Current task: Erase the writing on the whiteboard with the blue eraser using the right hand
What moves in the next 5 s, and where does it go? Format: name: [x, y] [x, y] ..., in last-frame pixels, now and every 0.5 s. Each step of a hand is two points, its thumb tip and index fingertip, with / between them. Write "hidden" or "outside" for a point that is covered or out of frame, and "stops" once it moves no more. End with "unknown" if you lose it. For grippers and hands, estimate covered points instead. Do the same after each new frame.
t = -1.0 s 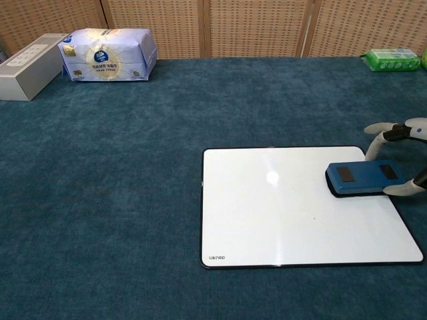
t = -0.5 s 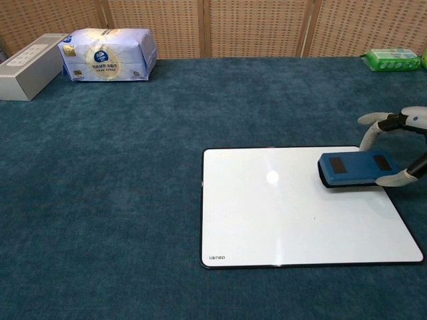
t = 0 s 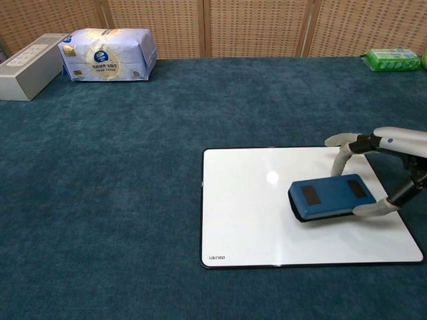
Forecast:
blue eraser: [332, 197] [302, 231] [315, 212] [314, 196] [310, 197] [335, 182] [345, 177] [341, 193] [348, 155] [332, 141] [323, 152]
right robot hand: [354, 211]/[334, 177] [323, 244]/[304, 207] [336, 225]/[317, 191] [335, 208]/[316, 174] [331, 210]/[313, 176] [354, 194]/[338, 163] [365, 189]/[347, 157] [361, 206]/[343, 174] [367, 166]/[350, 136] [350, 152]/[335, 123] [341, 163]/[326, 134]

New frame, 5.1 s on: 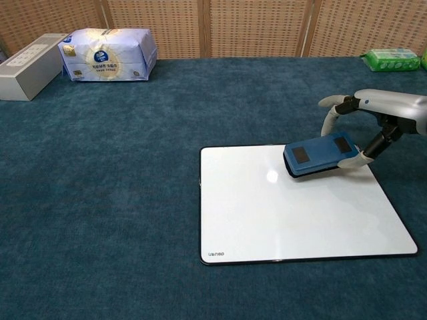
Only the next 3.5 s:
blue eraser: [321, 155] [346, 140] [373, 129] [393, 131] [382, 143] stops
right robot hand: [339, 165]/[324, 136] [362, 150]/[350, 122] [388, 140]/[378, 113] [410, 137]/[399, 104] [408, 132]/[392, 73] outside outside outside

